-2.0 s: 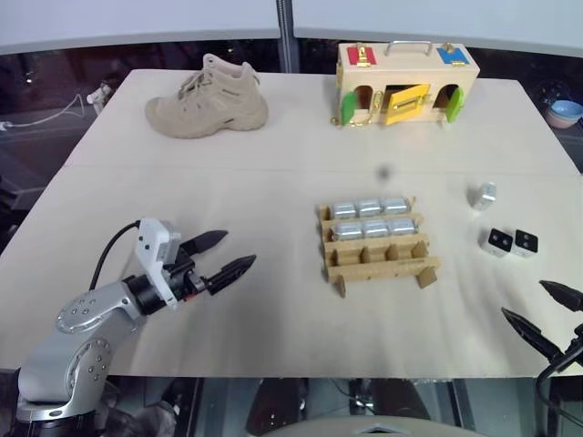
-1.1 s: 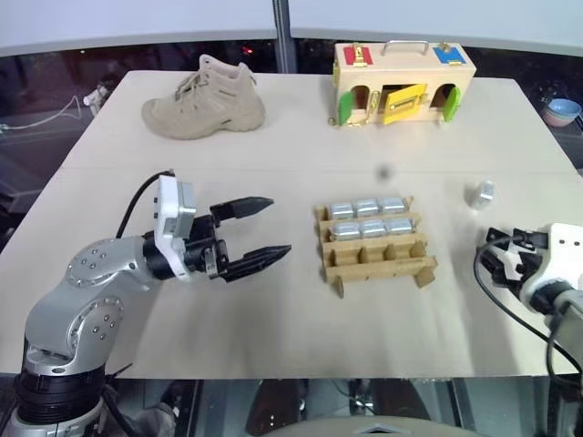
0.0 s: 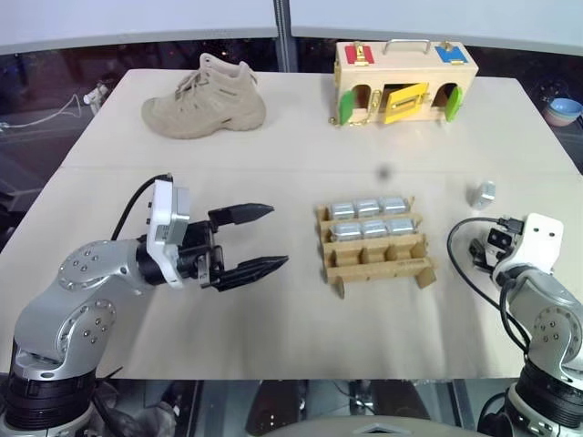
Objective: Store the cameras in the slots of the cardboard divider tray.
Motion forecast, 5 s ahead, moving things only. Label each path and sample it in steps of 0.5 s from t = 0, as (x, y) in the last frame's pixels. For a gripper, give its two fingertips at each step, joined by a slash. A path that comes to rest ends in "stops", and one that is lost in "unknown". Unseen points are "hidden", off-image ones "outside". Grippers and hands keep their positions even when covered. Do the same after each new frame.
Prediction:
small silver camera with black face: (497, 242) (494, 240) (445, 232) (386, 221) (348, 213) (360, 242) (350, 254) stops
small silver camera with black face: hidden hidden hidden hidden hidden (524, 243) (524, 243) (524, 243) (525, 243) (528, 240) (379, 215)
left gripper: (274, 208)/(289, 258) (273, 212)/(289, 260) (302, 212)/(310, 246) (339, 210)/(337, 228) (358, 208)/(352, 217) (371, 241)/(362, 240) (361, 259)/(353, 249) (335, 233)/(337, 260) (315, 223)/(321, 271) (308, 212)/(319, 257) (335, 198)/(353, 210)
right gripper: (474, 241)/(511, 237) (480, 241)/(506, 239) (434, 239)/(454, 224) (378, 236)/(391, 206) (343, 248)/(359, 188) (427, 279)/(450, 227) (434, 289)/(460, 236) (479, 257)/(515, 243) (501, 239)/(541, 244) (513, 245)/(540, 239) (370, 233)/(383, 196)

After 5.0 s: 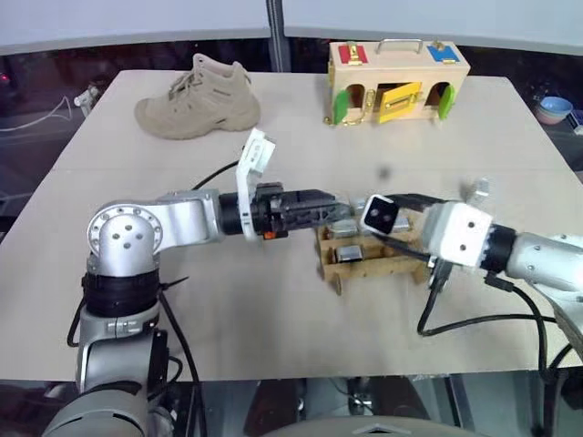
small silver camera with black face: (379, 215) (351, 222) (365, 214) (384, 234) (382, 242) (382, 245) (384, 243) (386, 244) (382, 242) (379, 241) (376, 240)
small silver camera: (478, 191) (486, 195) (498, 198) (486, 195) stops
left gripper: (335, 198)/(353, 210) (356, 212)/(361, 216) (371, 208)/(374, 208) (388, 226)/(393, 236) (384, 232)/(391, 246) (377, 231)/(384, 255) (385, 213)/(396, 250) (384, 226)/(396, 251) (385, 232)/(392, 248) (382, 233)/(386, 247) (380, 233)/(382, 247)
right gripper: (370, 233)/(383, 196) (349, 241)/(351, 200) (378, 241)/(398, 187) (437, 277)/(472, 233) (447, 282)/(487, 240) (444, 281)/(484, 239) (442, 276)/(482, 235) (438, 271)/(477, 232) (439, 278)/(478, 240) stops

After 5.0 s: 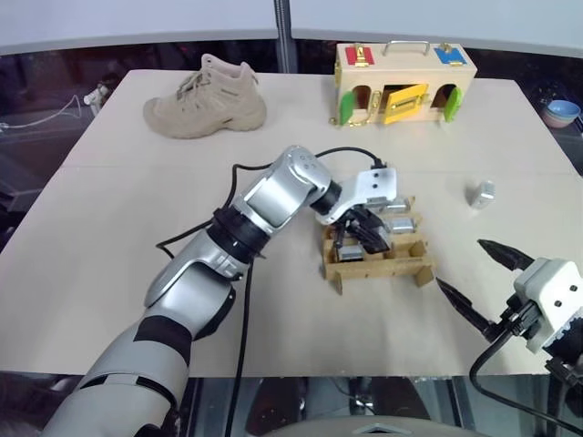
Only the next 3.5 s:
small silver camera with black face: (376, 240) (378, 246) (374, 249) stops
small silver camera: (484, 195) (484, 195) (480, 193) (478, 192) (482, 192) (484, 191) (437, 214) (412, 241)
left gripper: (380, 233)/(382, 247) (382, 238)/(383, 250) (377, 210)/(384, 233) (340, 178)/(355, 216) (279, 199)/(295, 241) (268, 210)/(287, 258) (267, 219)/(282, 274) (265, 231)/(273, 289)
right gripper: (435, 277)/(477, 239) (435, 280)/(477, 242) (437, 269)/(480, 233) (453, 228)/(496, 209) (473, 189)/(507, 191) (474, 189)/(498, 189) (429, 221)/(437, 204) (409, 251)/(411, 229)

